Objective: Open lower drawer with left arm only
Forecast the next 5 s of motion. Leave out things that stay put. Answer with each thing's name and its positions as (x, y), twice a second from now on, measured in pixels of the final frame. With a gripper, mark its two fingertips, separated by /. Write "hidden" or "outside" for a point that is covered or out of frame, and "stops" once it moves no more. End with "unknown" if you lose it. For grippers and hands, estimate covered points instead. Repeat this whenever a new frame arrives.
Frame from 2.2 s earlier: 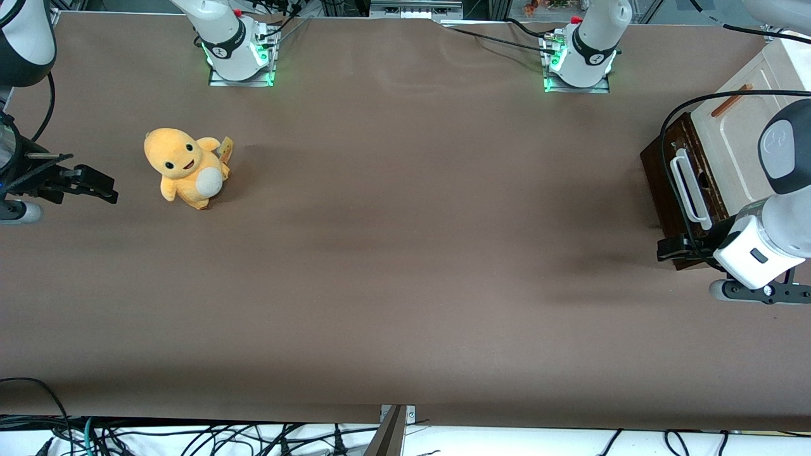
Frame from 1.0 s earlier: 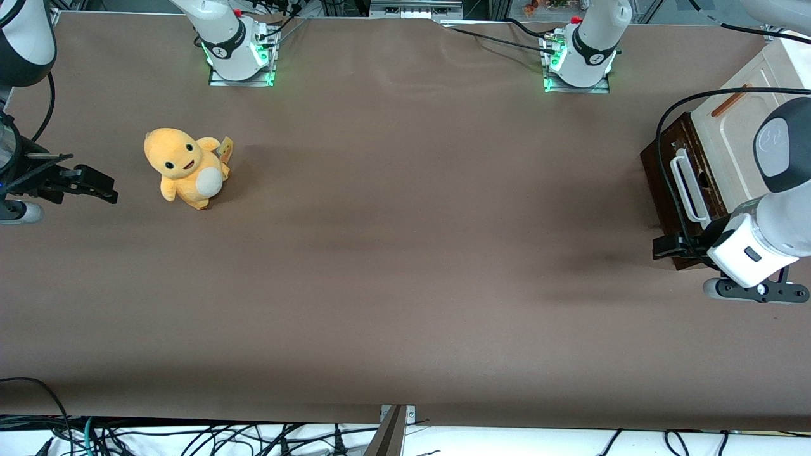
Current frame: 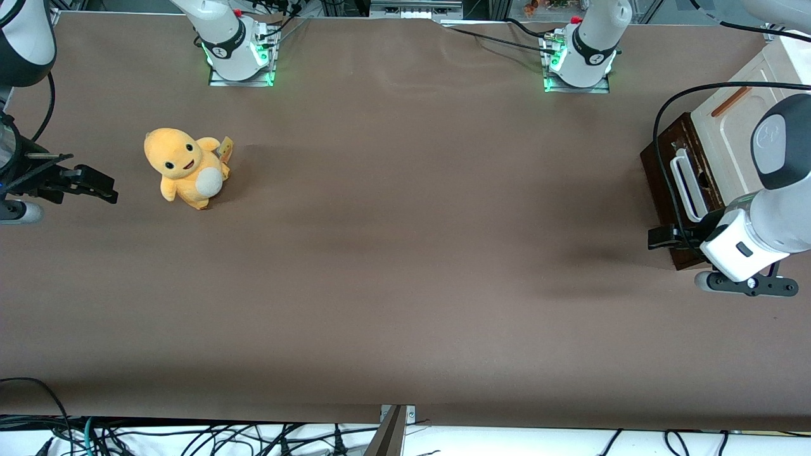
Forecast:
gripper: (651, 244)/(698, 248) (648, 234)/(697, 237) (629, 222)/(679, 216) (621, 217)/(664, 207) (626, 211)/(661, 199) (636, 209)/(666, 198) (647, 208)/(672, 196) (661, 210)/(686, 198) (672, 213)/(697, 202) (676, 212)/(699, 202) (680, 210)/(703, 200)

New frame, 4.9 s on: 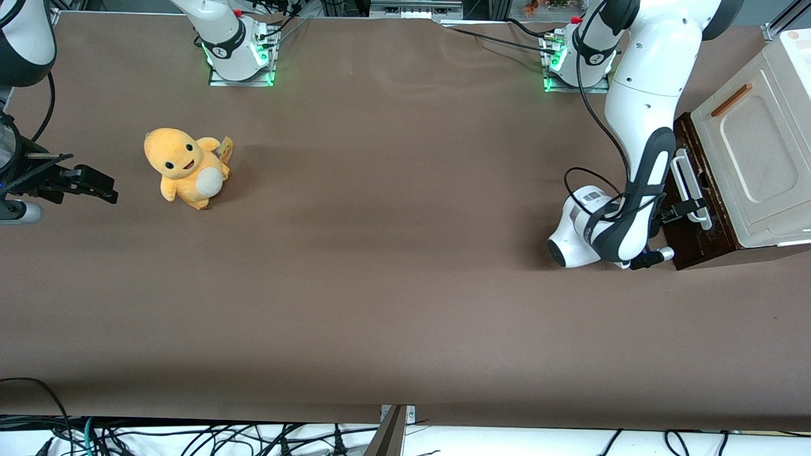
dark wooden drawer with white handle: (722, 189) (722, 189) (722, 189) (722, 189) (722, 189) (719, 189) (714, 189) (710, 189) (705, 189) (700, 189) (697, 189)
gripper: (680, 211)/(703, 201) (682, 208)/(703, 199) (685, 206)/(701, 199) (689, 204)/(697, 200) (690, 203)/(695, 201) (687, 203)/(692, 201) (679, 203)/(684, 201) (674, 204)/(679, 201) (668, 204)/(673, 201) (662, 204)/(668, 202) (659, 204)/(664, 202)

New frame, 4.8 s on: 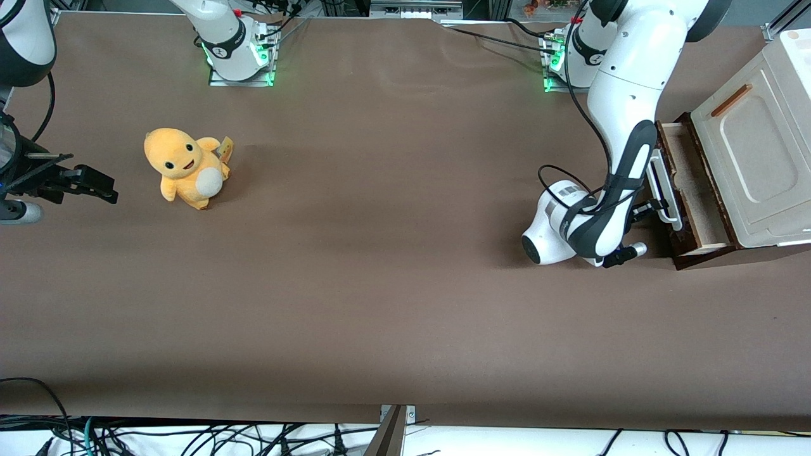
dark wooden drawer with white handle: (698, 189) (696, 189) (693, 189) (688, 187) (684, 186) stops
gripper: (661, 205)/(666, 202) (658, 204)/(663, 202) (655, 204)/(660, 202) (650, 201)/(655, 198) (646, 200)/(651, 198) (643, 197)/(649, 194) (633, 201)/(655, 189) (623, 208)/(652, 195) (620, 214)/(655, 203) (624, 216)/(667, 206) (624, 223)/(673, 215)

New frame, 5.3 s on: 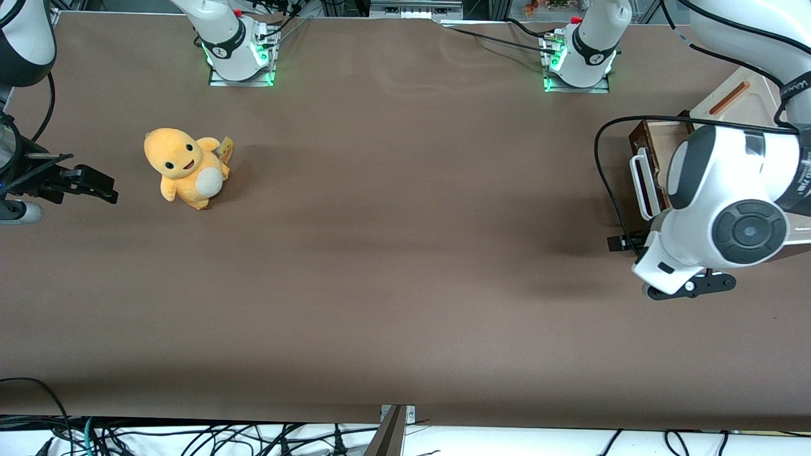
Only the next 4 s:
gripper: (620, 241)/(668, 232) (630, 250)/(675, 244) (655, 252)/(701, 249) (652, 266)/(698, 264) (648, 273)/(695, 276) stops

